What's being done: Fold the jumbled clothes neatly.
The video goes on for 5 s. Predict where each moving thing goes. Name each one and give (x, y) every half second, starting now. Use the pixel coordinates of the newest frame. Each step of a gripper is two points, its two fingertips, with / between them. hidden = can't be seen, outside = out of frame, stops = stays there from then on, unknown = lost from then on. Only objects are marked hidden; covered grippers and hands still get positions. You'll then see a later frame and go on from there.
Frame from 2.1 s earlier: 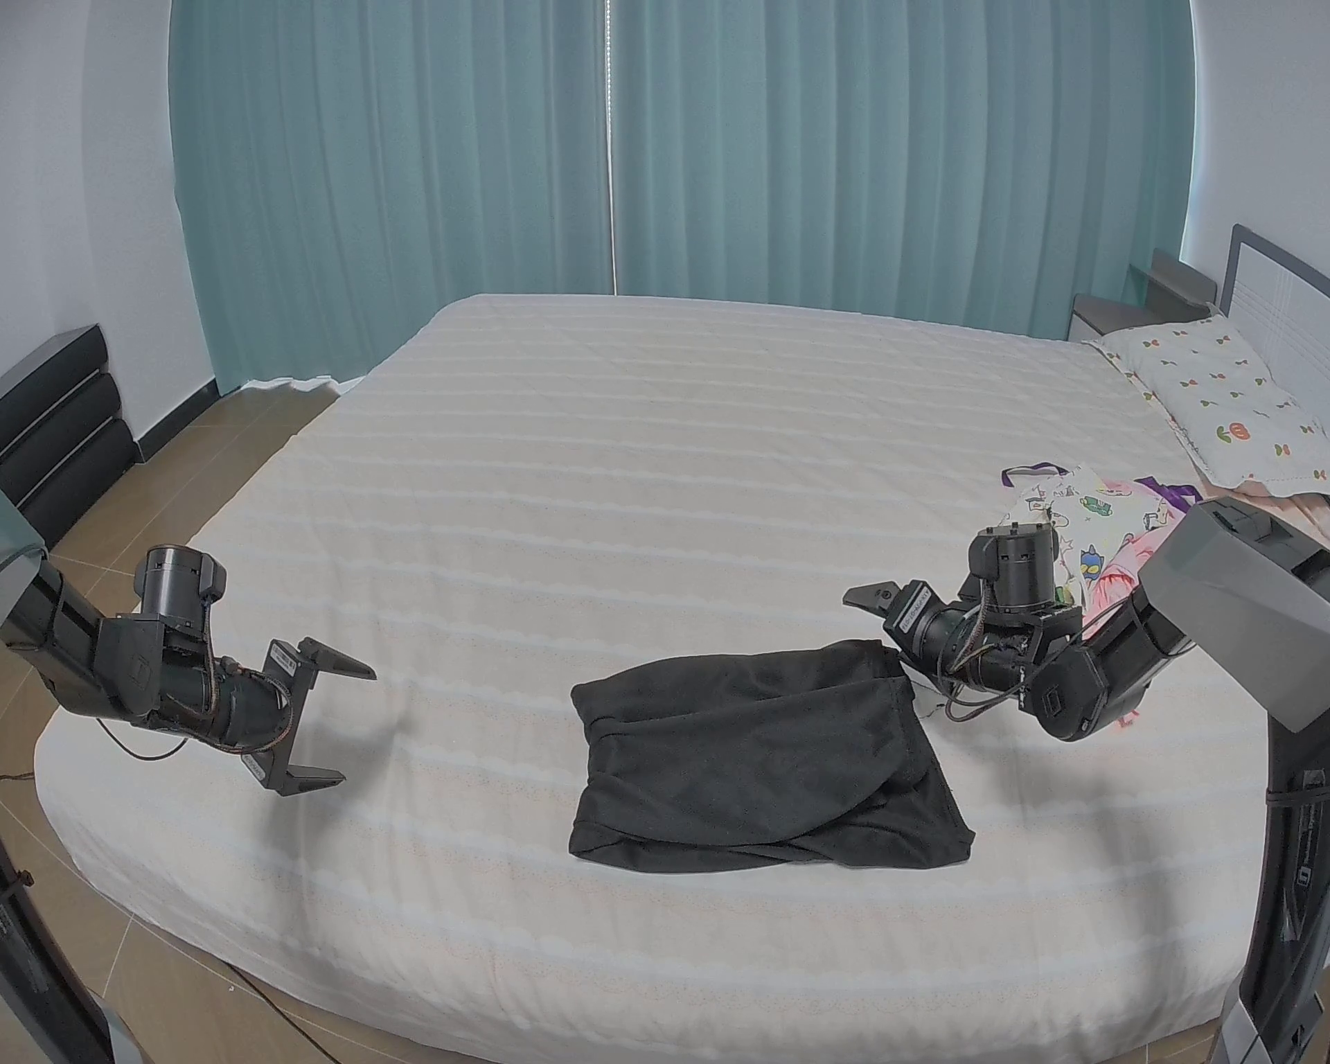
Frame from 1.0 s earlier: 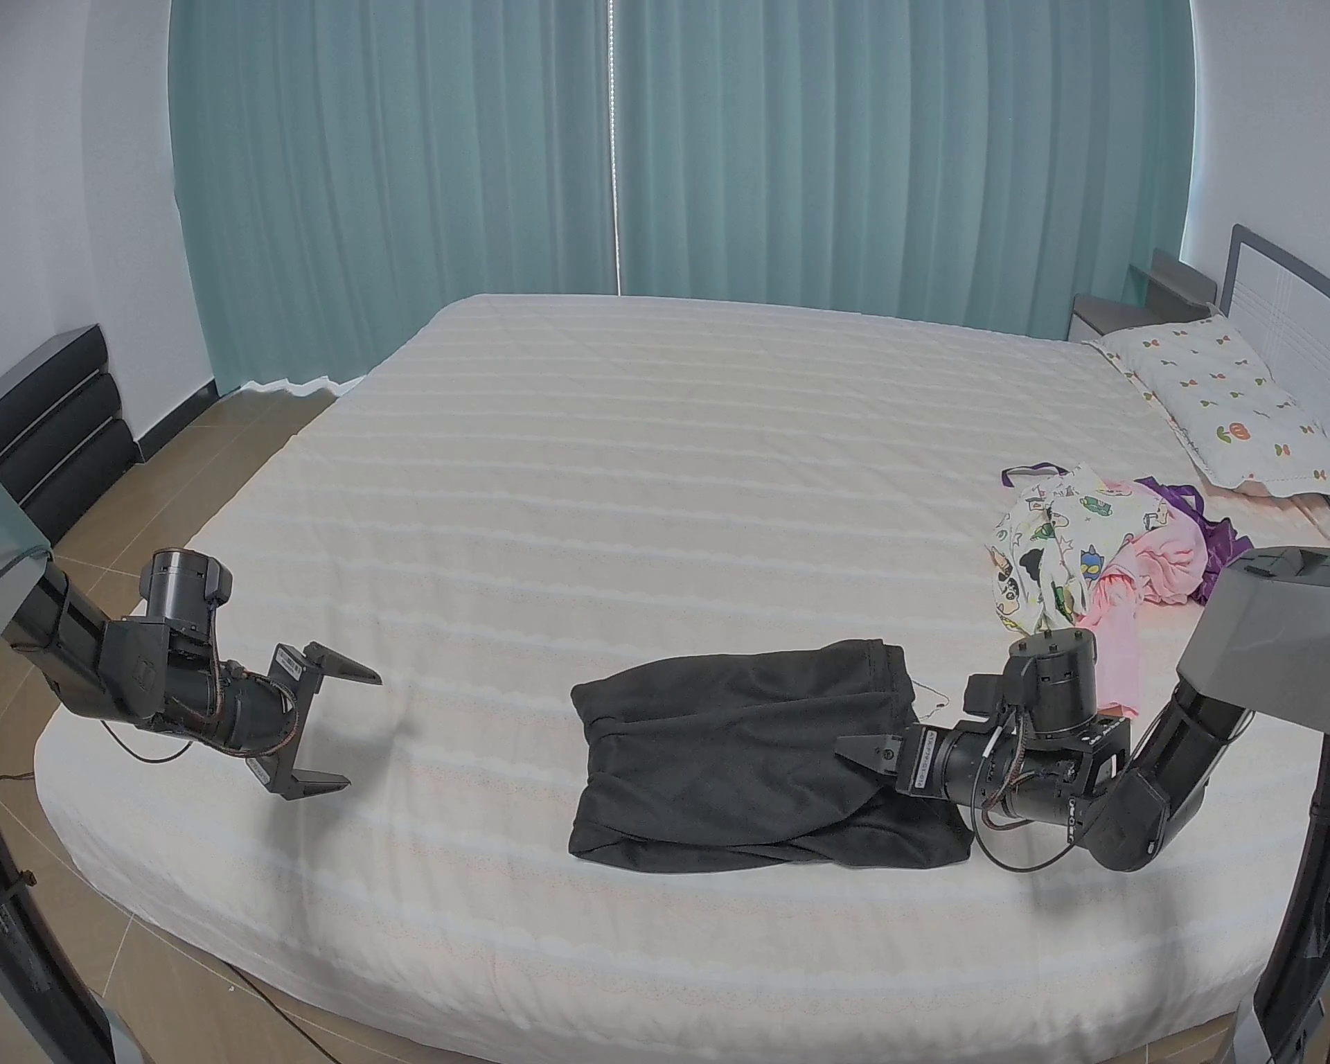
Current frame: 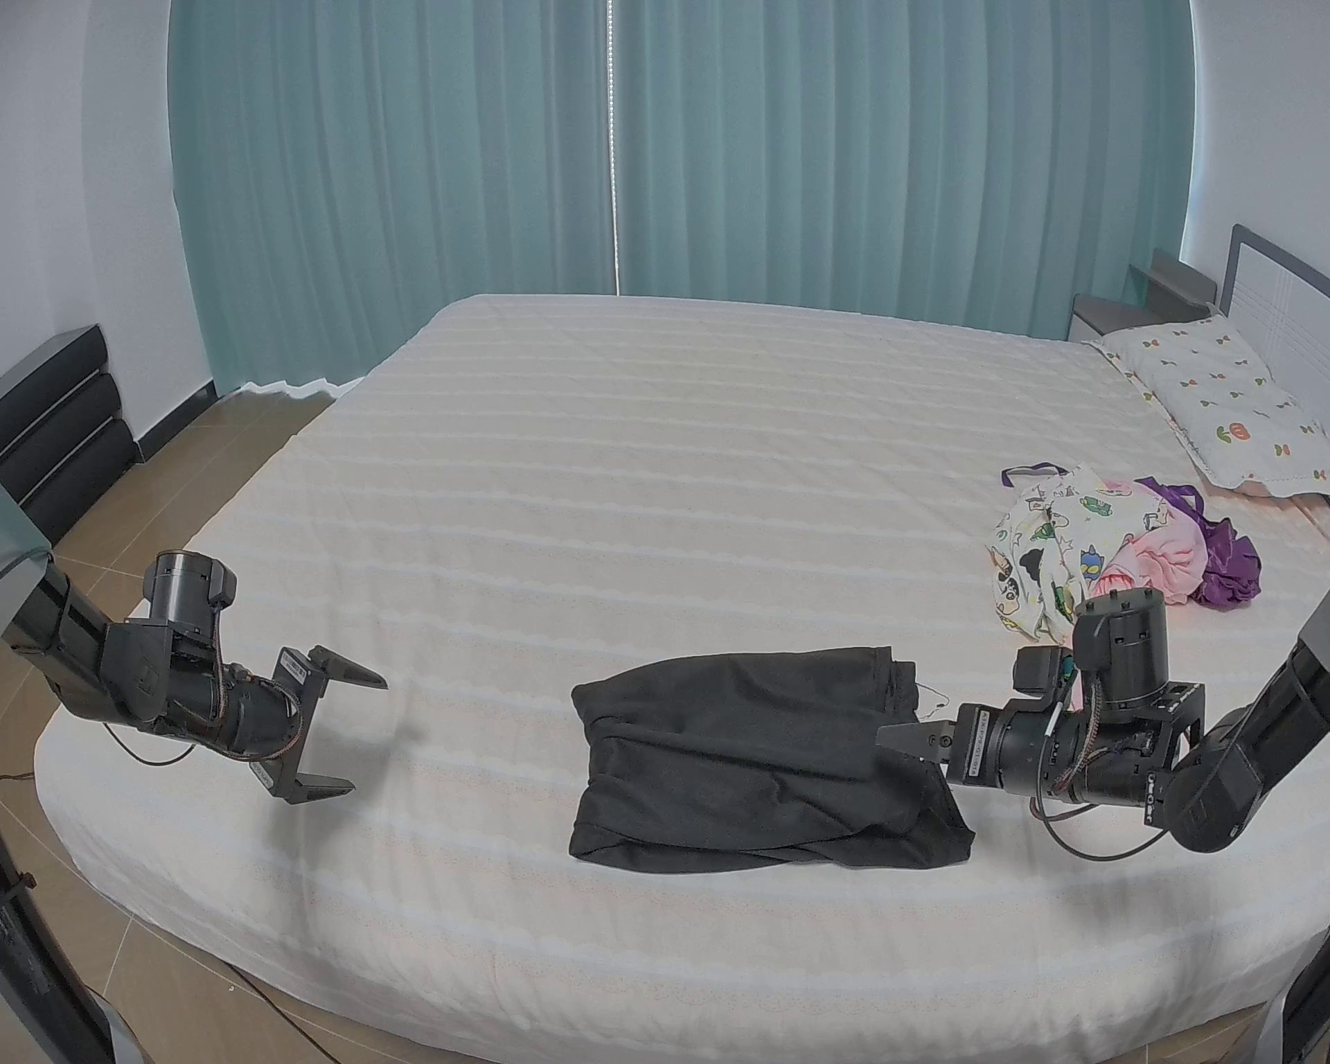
robot's left gripper: (352, 781)/(384, 684) (428, 749)/(479, 657) (554, 689)/(616, 610) (590, 687)/(630, 640) (581, 617)/(584, 613) (551, 689)/(600, 625) (576, 709)/(636, 638) (616, 656)/(620, 652) (597, 633)/(600, 629) (568, 653)/(599, 611) (537, 725)/(594, 662)
robot's right gripper: (885, 729)/(940, 739) (878, 741)/(953, 760) (857, 775)/(934, 797) (853, 783)/(930, 804) (860, 786)/(938, 809) (861, 794)/(939, 816) (869, 800)/(947, 823) (886, 791)/(961, 817) (903, 777)/(975, 806) stops

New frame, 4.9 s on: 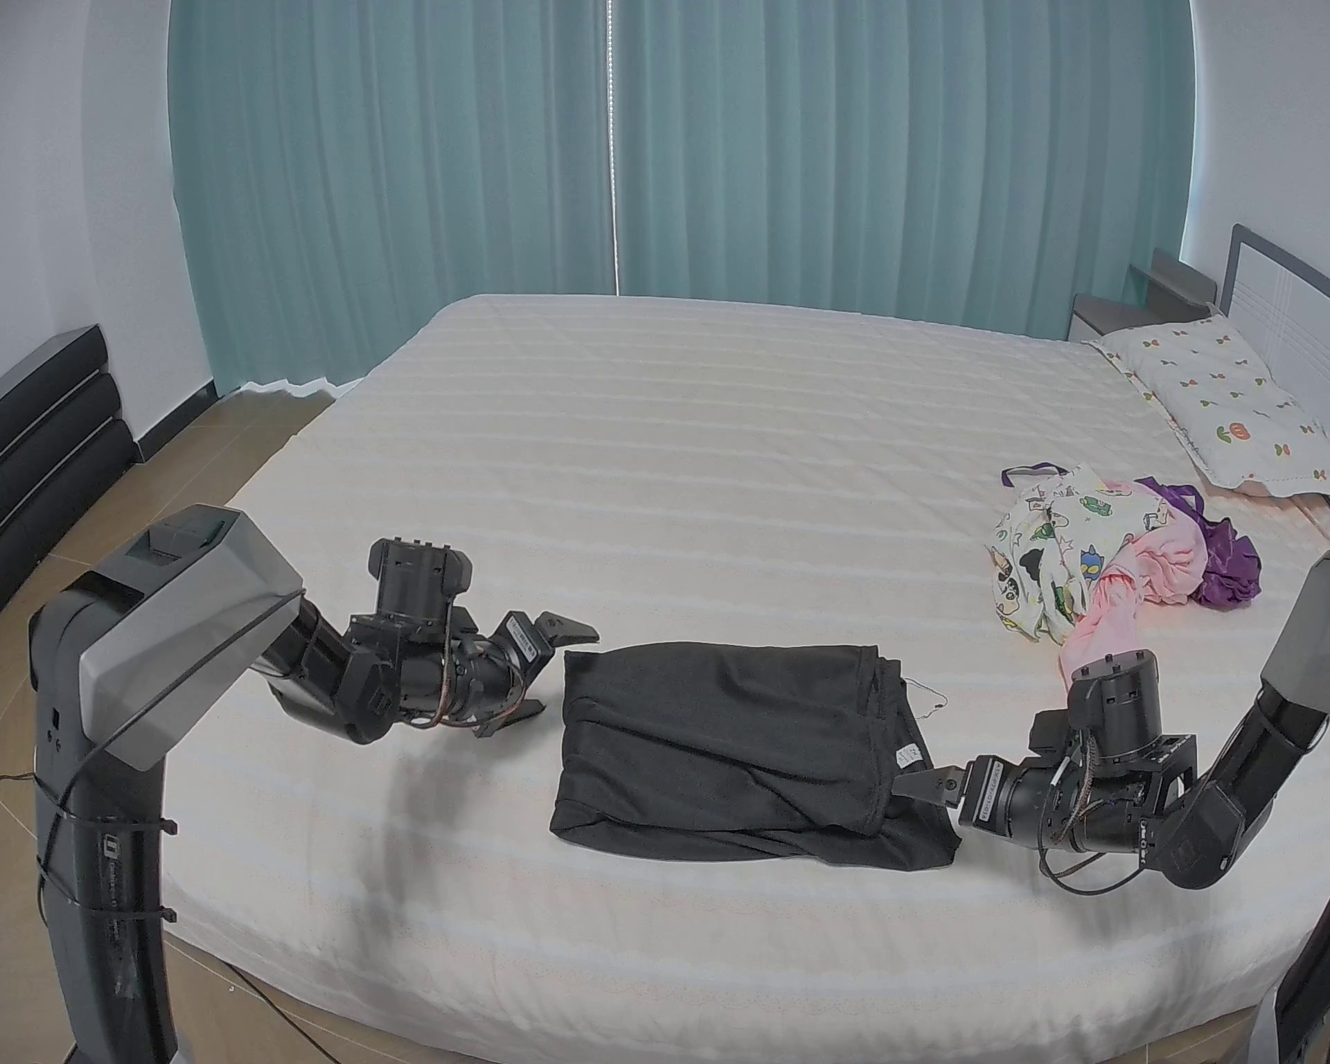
robot's left gripper: (542, 708)/(596, 642) (553, 770)/(620, 721) (605, 788)/(614, 783) (593, 824)/(600, 821) (583, 836)/(590, 833) (561, 853)/(605, 834) (519, 850)/(589, 798) (478, 789)/(532, 705) (480, 788)/(535, 703) (483, 792)/(538, 709) (490, 793)/(546, 710)
robot's right gripper: (899, 779)/(971, 807) (900, 773)/(972, 802) (897, 676)/(966, 714) (842, 645)/(908, 681) (870, 636)/(875, 640) (855, 625)/(887, 650) (875, 658)/(940, 699) (823, 793)/(902, 803) (806, 786)/(877, 792) (877, 816)/(882, 816) (903, 839)/(907, 839)

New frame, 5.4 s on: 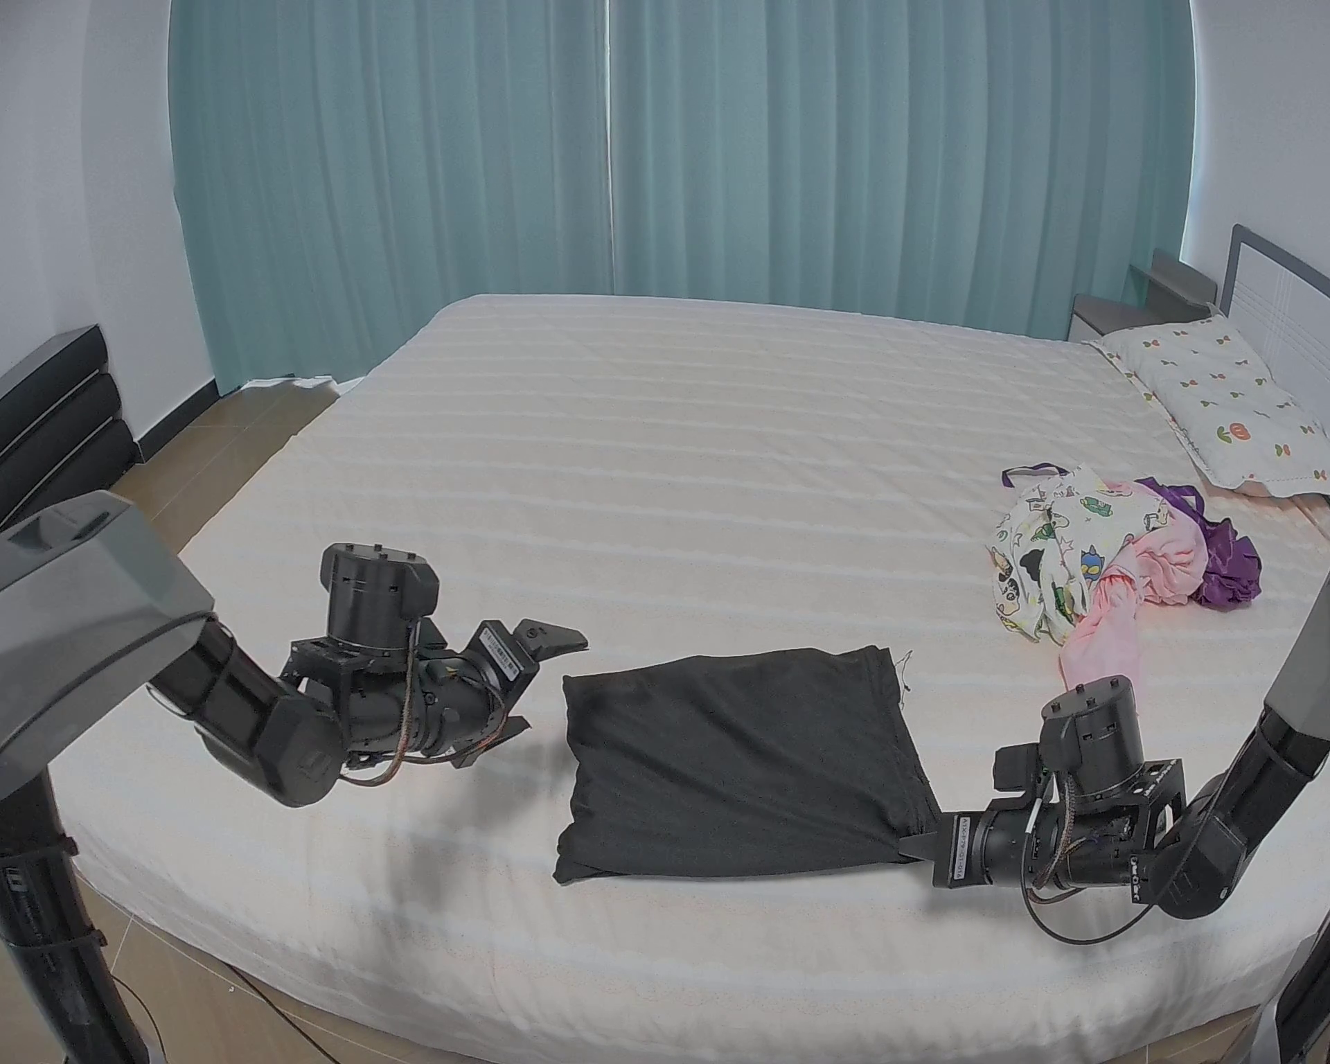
black folded garment: (746, 767) (745, 765) (743, 762) (737, 761) (736, 761) (736, 761) (736, 761) (737, 762) (736, 770) (729, 784) (725, 790)
robot's left gripper: (526, 721)/(584, 643) (570, 701)/(623, 647) (575, 670)/(580, 665) (558, 677)/(570, 663) (517, 713)/(576, 646) (478, 752)/(536, 679) (523, 814)/(589, 749) (555, 840)/(621, 785) (581, 842)/(587, 837) (551, 865)/(558, 859) (516, 857)/(590, 792)
robot's right gripper: (904, 839)/(909, 839) (896, 844)/(901, 843) (888, 828)/(892, 828) (878, 841)/(892, 842) (858, 791)/(933, 813) (902, 794)/(974, 819) (893, 801)/(964, 824) (884, 792)/(947, 812) (925, 828)/(929, 829) (937, 844)/(949, 848) (920, 829)/(978, 863)

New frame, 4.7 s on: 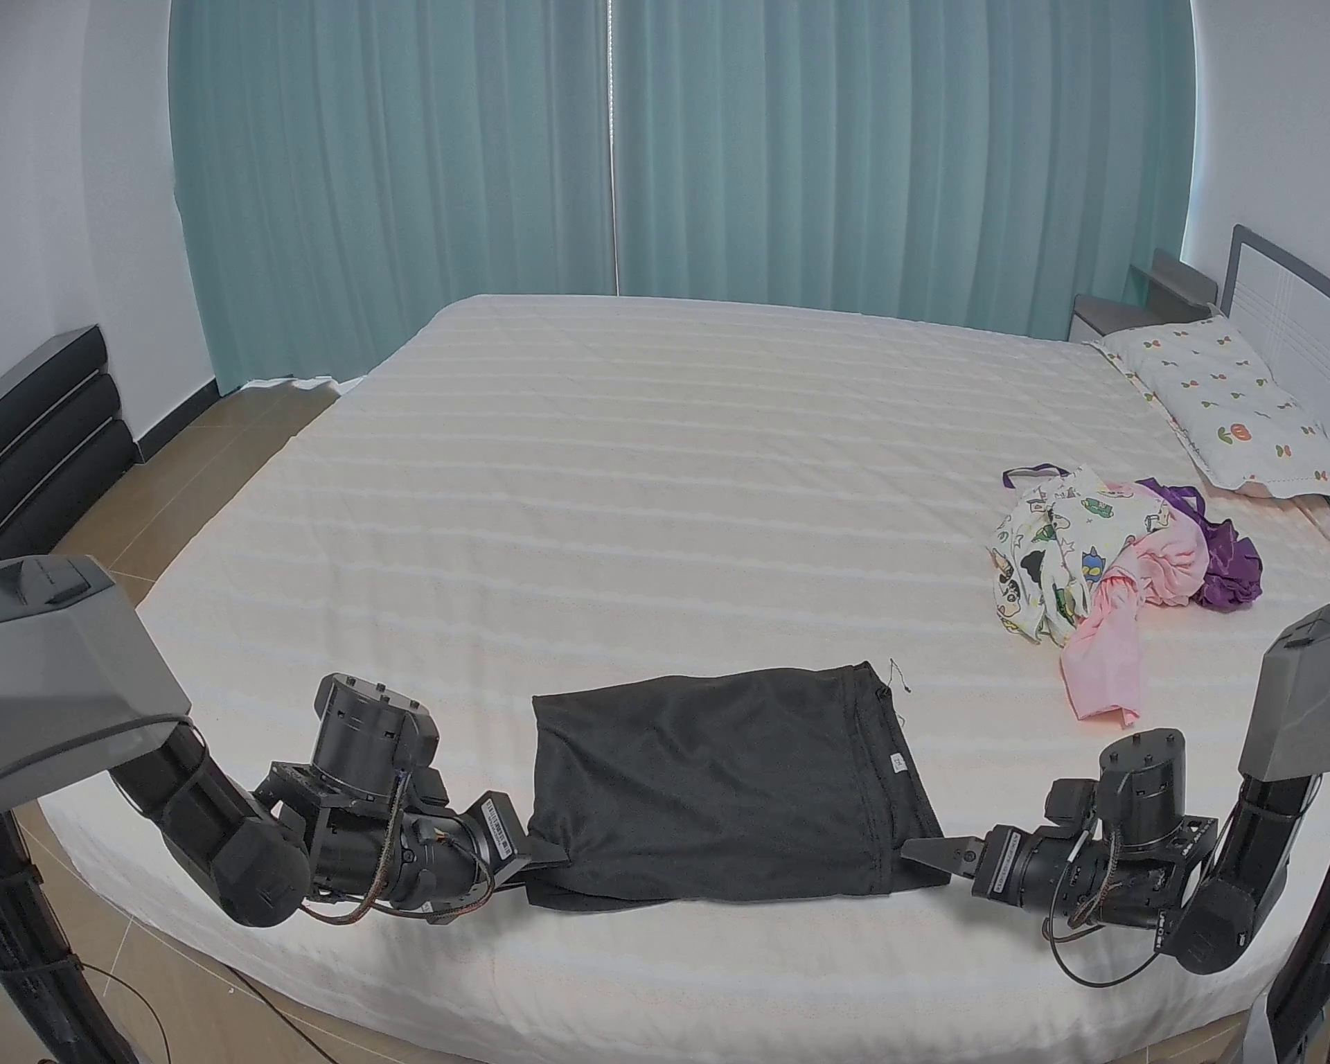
black folded garment: (725, 790) (725, 790) (725, 790) (725, 790) (726, 791) (737, 797) (776, 804) (800, 814) (801, 824) (798, 824) (799, 811)
robot's left gripper: (549, 870)/(565, 858) (523, 809)/(597, 741) (541, 811)/(617, 747) (485, 837)/(552, 761) (480, 841)/(543, 760) (481, 840)/(540, 757) (485, 838)/(541, 751) (486, 834)/(542, 746) (490, 839)/(548, 751) stops
robot's right gripper: (911, 842)/(969, 863) (925, 834)/(981, 872) (907, 802)/(964, 836) (847, 742)/(907, 767) (808, 750)/(866, 766) (855, 780)/(860, 782) (908, 780)/(912, 783) (934, 782)/(938, 785) (938, 792)/(942, 796) (931, 804)/(935, 807) (929, 806)/(934, 808)

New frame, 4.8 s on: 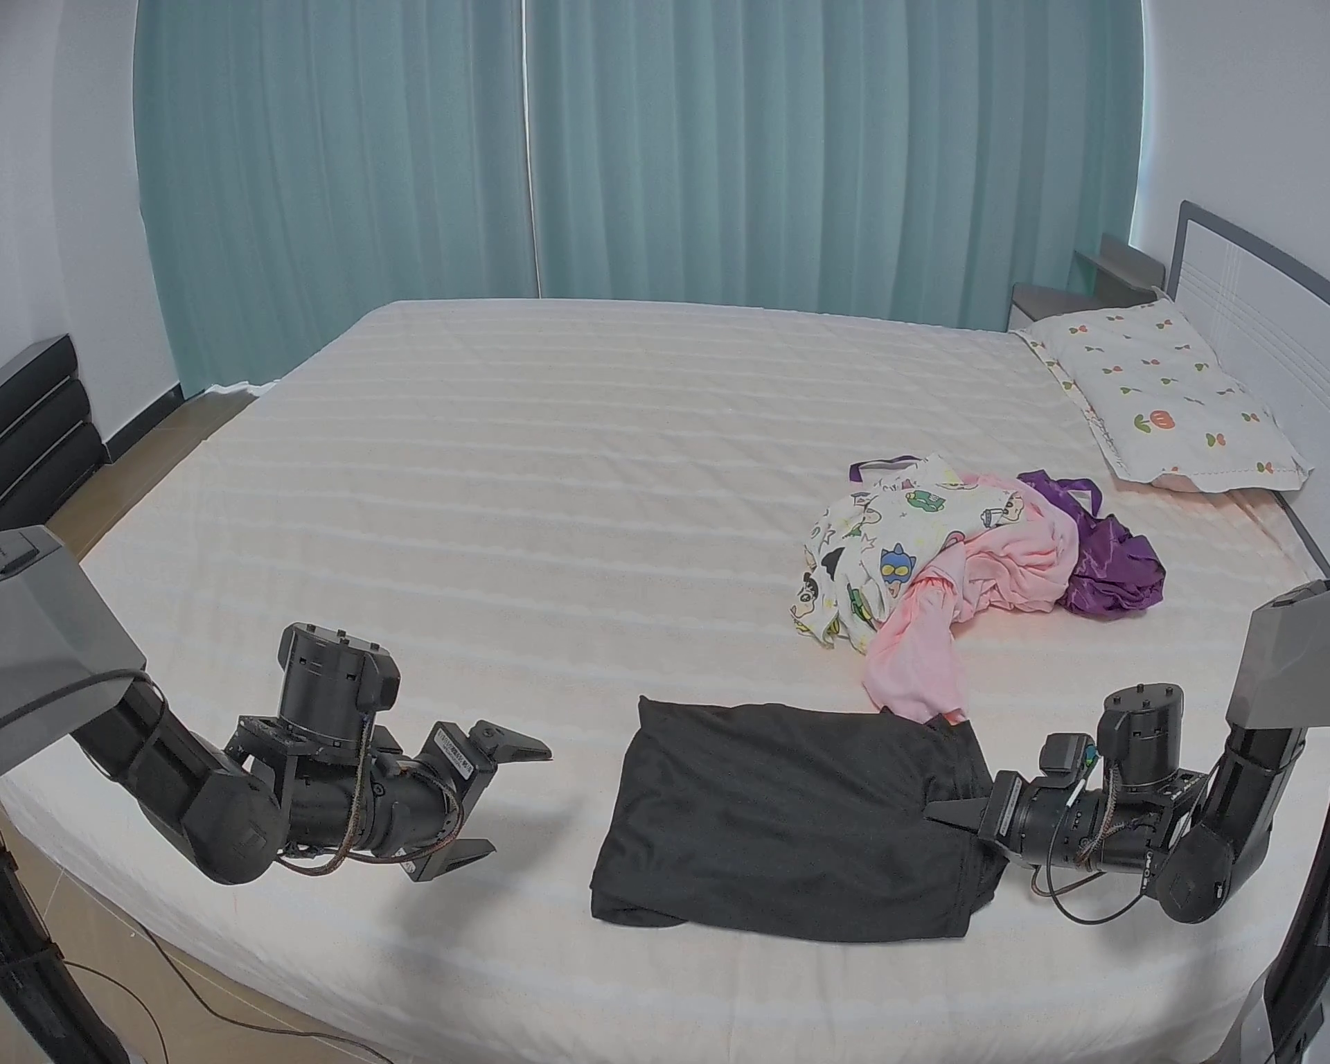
black folded garment: (796, 821) (804, 796) (808, 781) (802, 792) (796, 800) stops
robot's left gripper: (493, 843)/(548, 753) (494, 841)/(550, 750) (499, 840)/(555, 749) (506, 841)/(562, 754) (505, 840)/(561, 752) (505, 839)/(561, 751) (506, 835)/(561, 747) (505, 835)/(560, 746) (548, 817)/(607, 730) (596, 834)/(668, 763) (588, 851)/(654, 800)
robot's right gripper: (930, 805)/(935, 808) (935, 792)/(940, 795) (942, 784)/(946, 787) (945, 782)/(949, 786) (926, 754)/(974, 791) (930, 728)/(969, 780) (938, 738)/(940, 742) (956, 682)/(958, 686) (956, 662)/(984, 724) (964, 669)/(993, 731) (963, 671)/(993, 733)

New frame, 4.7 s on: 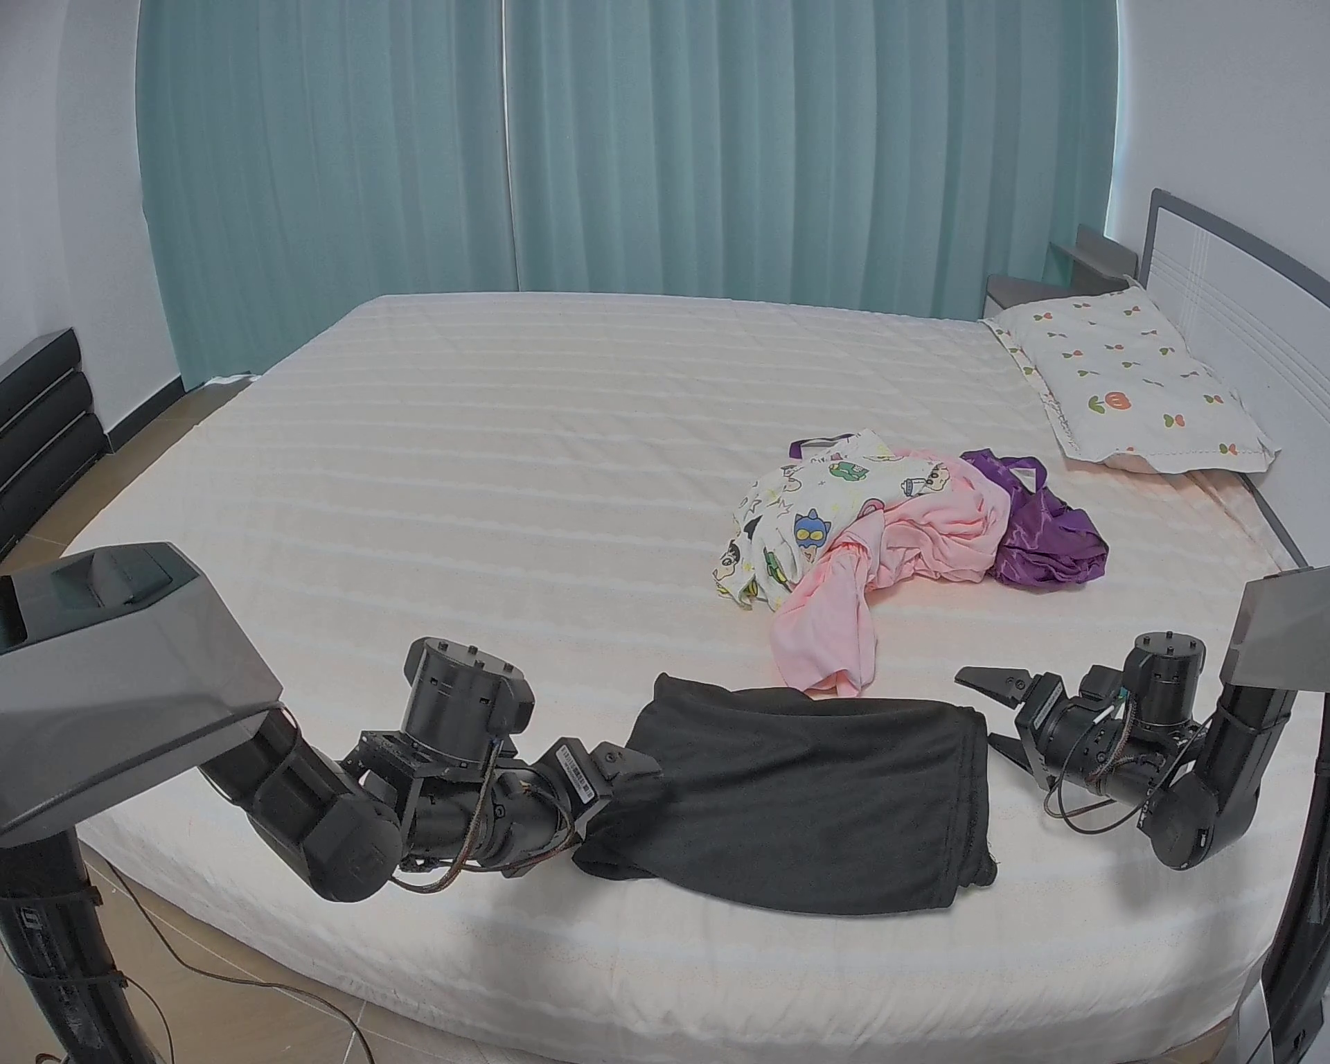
robot's left gripper: (581, 834)/(657, 768) (603, 855)/(614, 848) (584, 868)/(604, 853) (485, 796)/(557, 715) (302, 710)/(353, 617) (106, 777)/(132, 740) (13, 852)/(67, 852) (9, 873)/(80, 872) outside/(72, 876) (53, 882)/(143, 924) (56, 884)/(147, 928)
robot's right gripper: (964, 671)/(993, 732) (964, 672)/(993, 734) (963, 674)/(992, 736) (1003, 632)/(1031, 697) (1149, 597)/(1174, 659) (1235, 805)/(1265, 796) (1221, 950)/(1282, 878) (1272, 875)/outside (1271, 876)/outside (1269, 877)/outside (1248, 897)/(1320, 851)

